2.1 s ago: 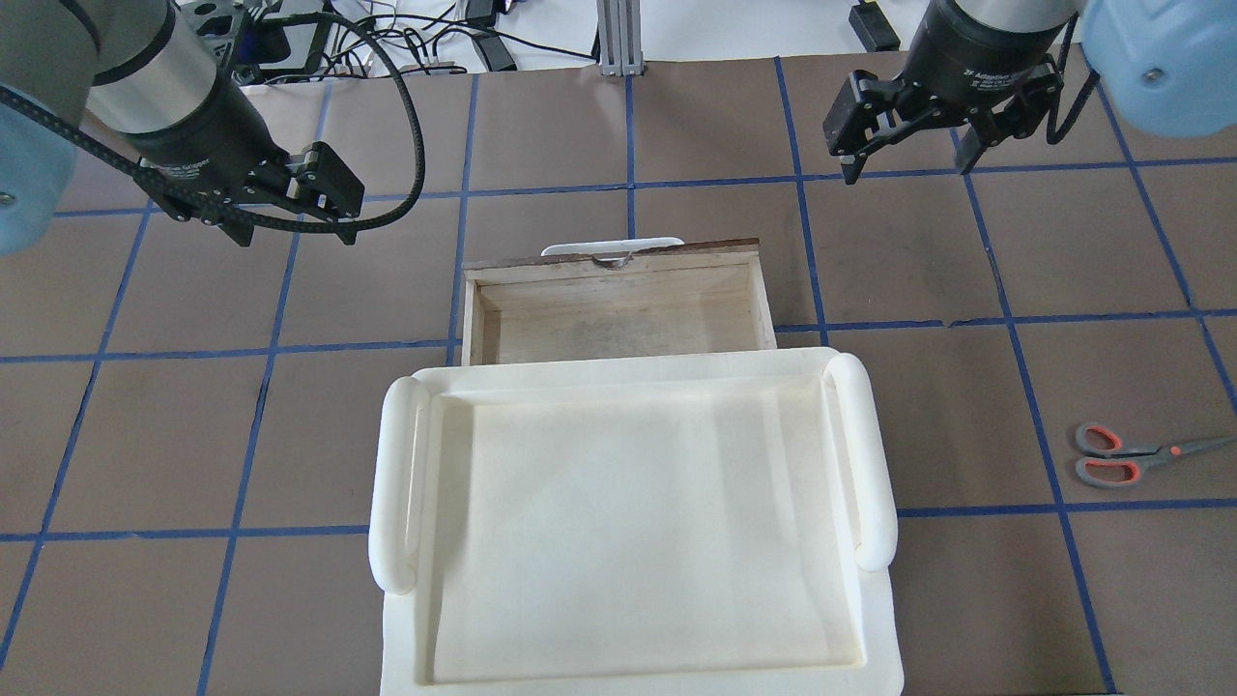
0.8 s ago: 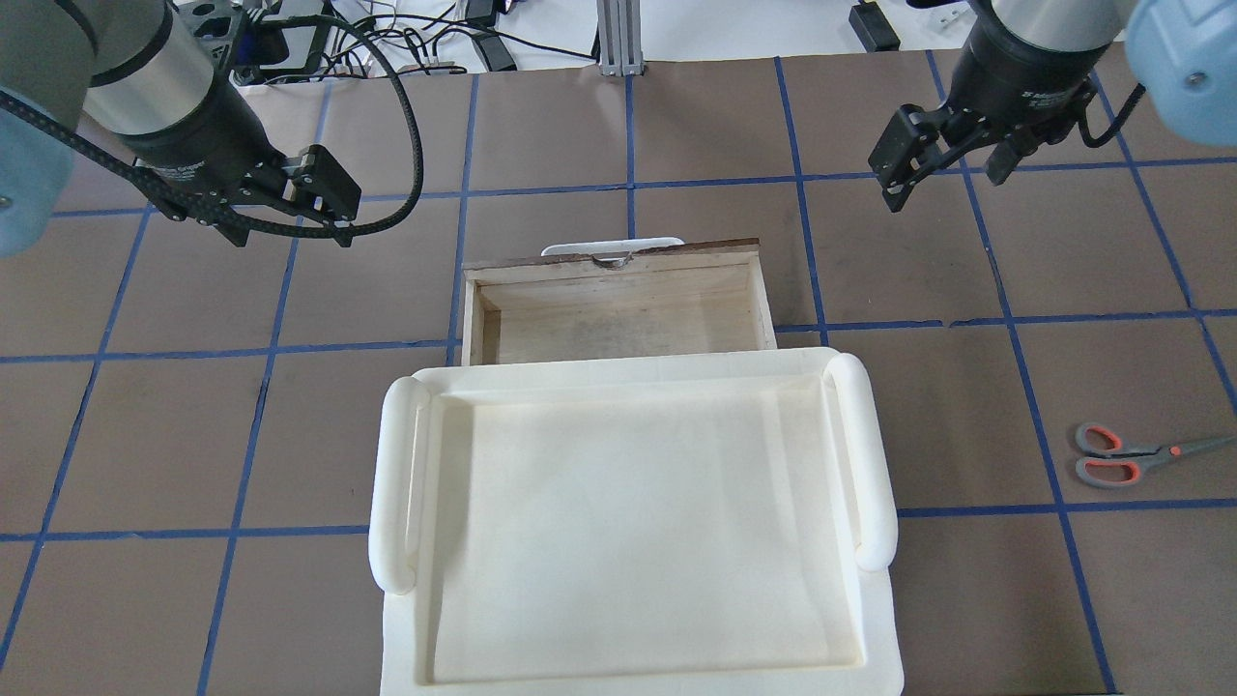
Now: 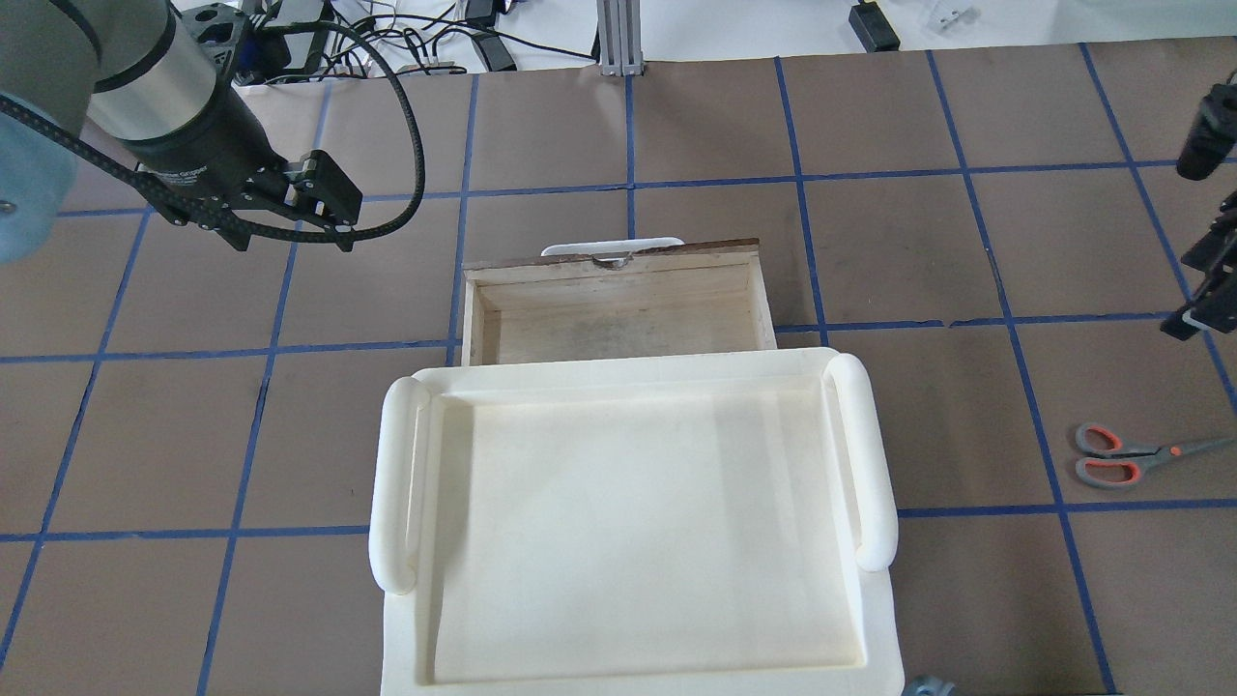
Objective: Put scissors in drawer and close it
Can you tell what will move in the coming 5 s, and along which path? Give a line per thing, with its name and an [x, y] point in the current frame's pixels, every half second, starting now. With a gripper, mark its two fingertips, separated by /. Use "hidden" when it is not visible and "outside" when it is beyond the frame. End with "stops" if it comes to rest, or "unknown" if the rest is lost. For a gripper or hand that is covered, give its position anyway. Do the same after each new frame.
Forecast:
scissors with orange-grey handles: [1142, 454] [1142, 454] [1142, 454] [1142, 454] [1142, 454] [1142, 454] [1143, 455] [1146, 459] [1149, 458] [1169, 408] [1159, 314]
right gripper: [1171, 334]/[1218, 290] outside [1193, 403]/[1224, 484] [1171, 410]/[1204, 488] [1149, 418]/[1185, 492] [1132, 425]/[1168, 496] [1129, 432]/[1161, 494] [1138, 443]/[1158, 483] [1145, 448]/[1156, 471] [1167, 396]/[1178, 420] [1167, 304]/[1180, 330]

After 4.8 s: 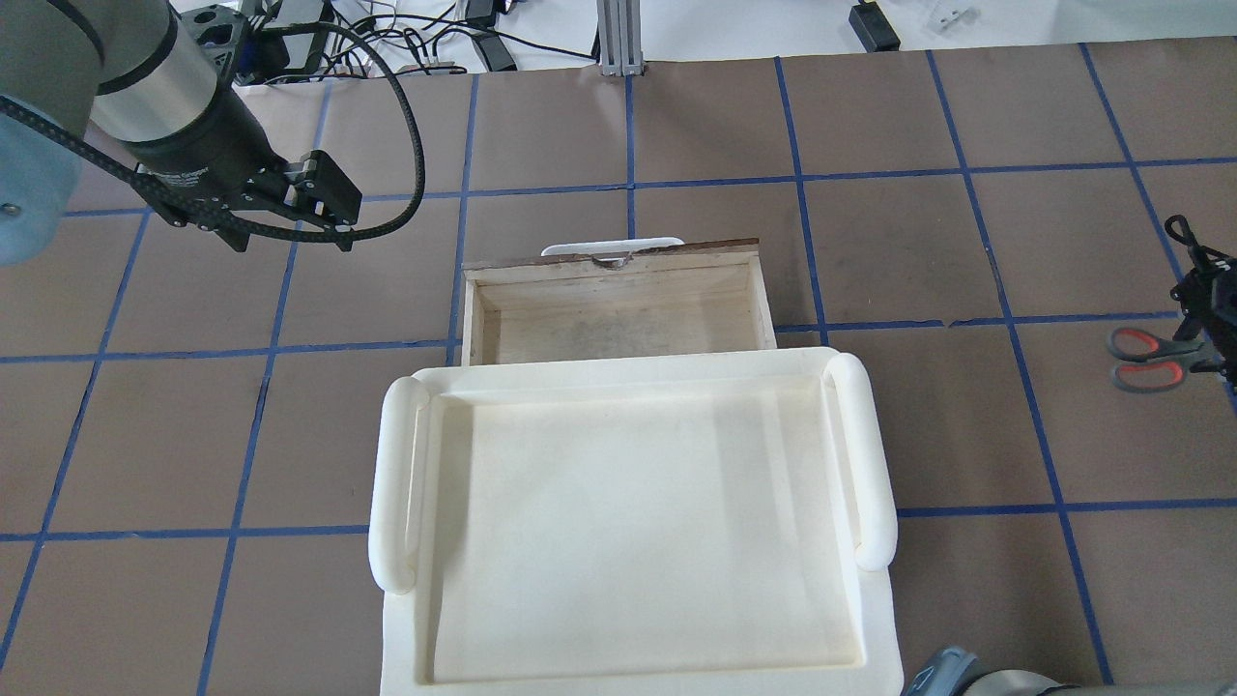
scissors with orange-grey handles: [1183, 358] [1120, 244] [979, 194] [792, 224] [632, 286] [593, 321] [590, 332] [595, 338] stops
right gripper: [1183, 346]/[1194, 369] [1142, 236]/[1156, 265] [1007, 192]/[1019, 223] [814, 224]/[822, 256] [650, 291]/[652, 324] [607, 327]/[609, 354] [601, 336]/[603, 361] [600, 330]/[603, 367] [637, 289]/[631, 333] [703, 223]/[681, 269] [744, 213]/[776, 235]

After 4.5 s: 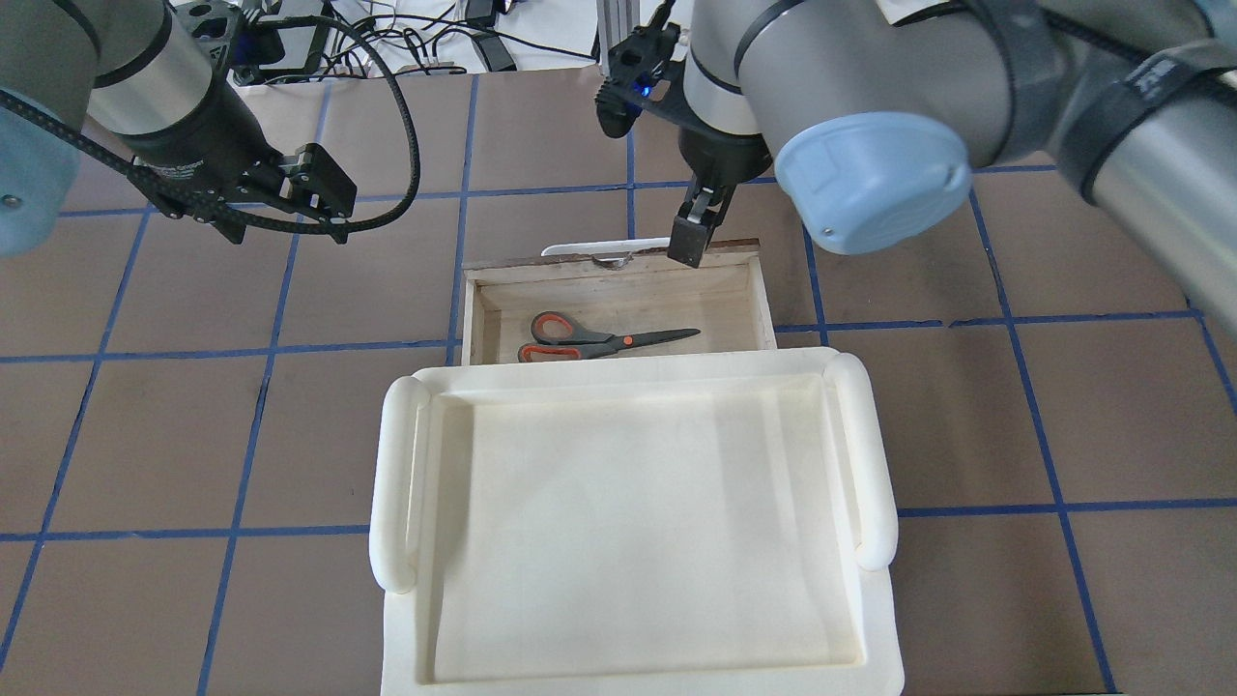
left gripper: [236, 242]/[342, 242] [246, 234]/[349, 234] [256, 226]/[356, 226] [278, 222]/[377, 224] [314, 214]/[410, 217] [370, 213]/[462, 216] [440, 220]/[527, 220] [507, 230]/[589, 228] [531, 251]/[617, 242] [528, 257]/[617, 247] [525, 264]/[610, 254]
right gripper: [707, 218]/[684, 265] [747, 213]/[783, 233] [787, 208]/[883, 201] [820, 201]/[943, 184] [847, 192]/[972, 179] [858, 188]/[984, 176] [858, 189]/[984, 177] [858, 189]/[984, 178] [856, 197]/[980, 188] [858, 201]/[984, 191] [862, 213]/[988, 203]

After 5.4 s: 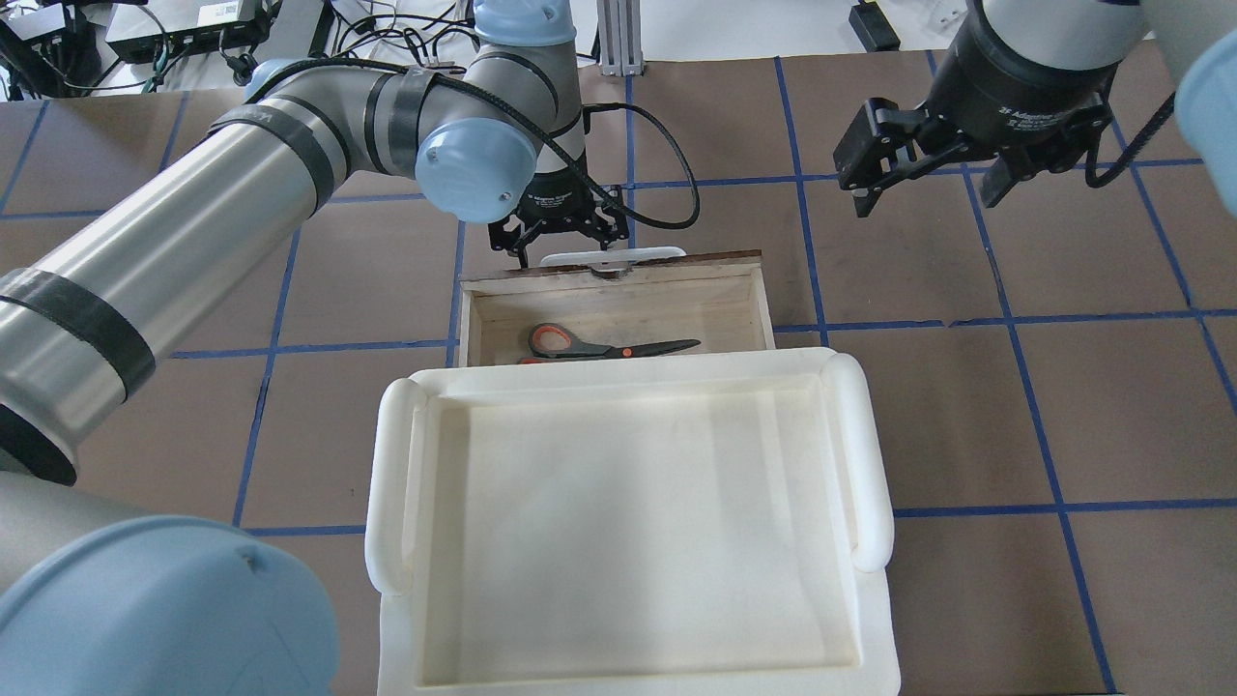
wooden drawer with white handle: [615, 325] [616, 335] [617, 336] [617, 336] [617, 340] [617, 349] [617, 359] [617, 368] [617, 374] stops
left gripper: [524, 269]/[607, 257] [526, 278]/[609, 266] [529, 278]/[611, 266] [532, 279]/[613, 265] [531, 284]/[615, 270] [529, 294]/[614, 278] [526, 305]/[612, 290] [523, 316]/[611, 301] [521, 322]/[610, 306] stops

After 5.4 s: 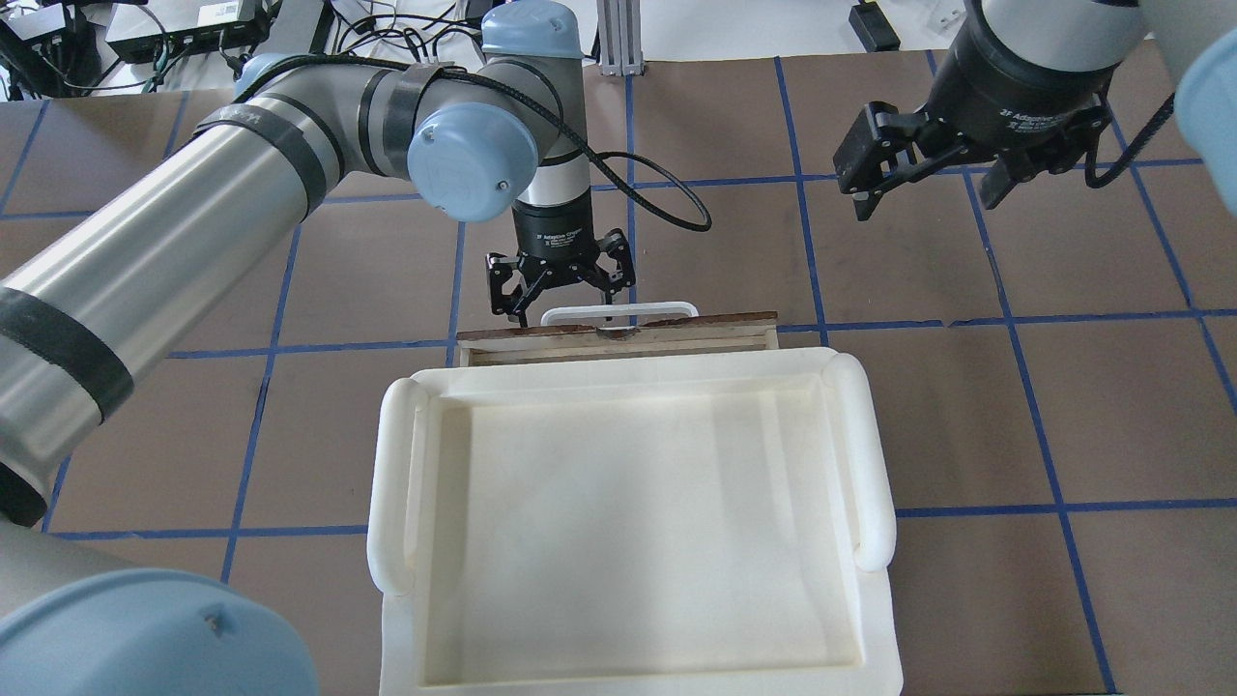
wooden drawer with white handle: [618, 383] [617, 395] [618, 408] [618, 417] hidden hidden hidden hidden hidden hidden hidden
left gripper: [524, 329]/[611, 311] [517, 345]/[604, 325] [513, 357]/[600, 339] [509, 367]/[598, 349] [505, 374]/[595, 358] [501, 381]/[592, 366] [504, 382]/[594, 368] [504, 374]/[594, 360] [503, 362]/[593, 346] [503, 349]/[592, 332] [411, 246]/[504, 239]

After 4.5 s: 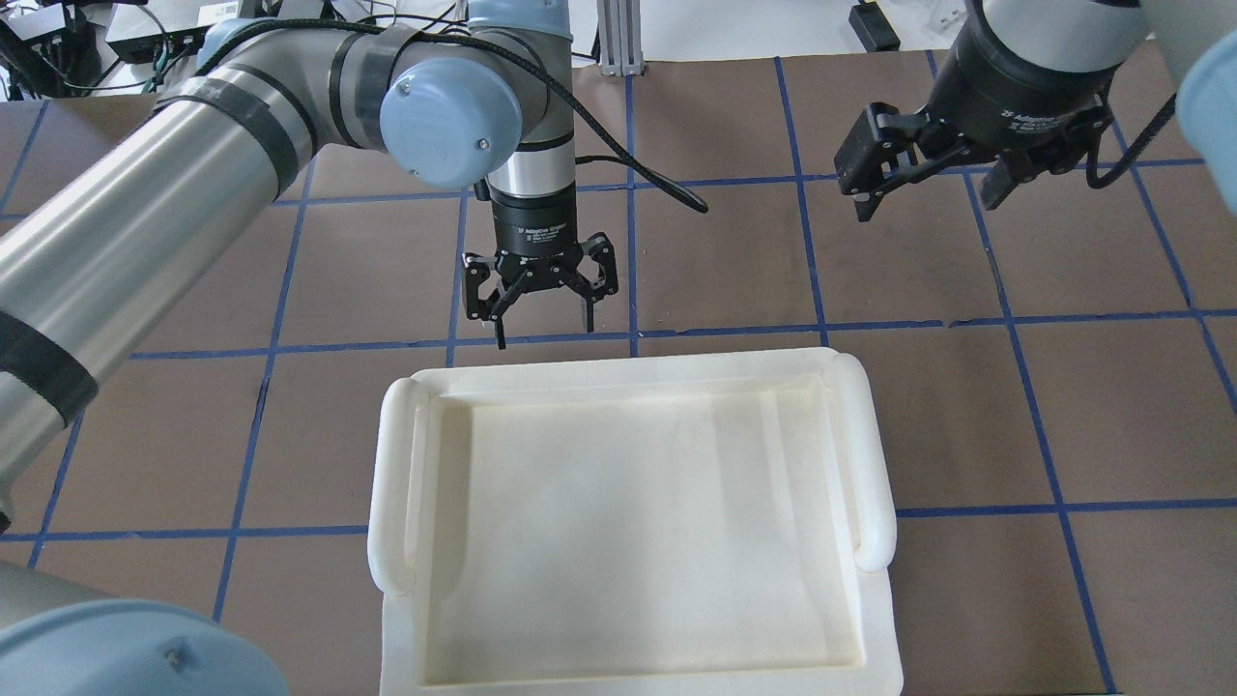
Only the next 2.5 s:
left gripper: [502, 348]/[591, 331] [404, 238]/[498, 232] [295, 154]/[394, 157] [226, 161]/[329, 162] [212, 192]/[317, 188] [201, 201]/[309, 197]

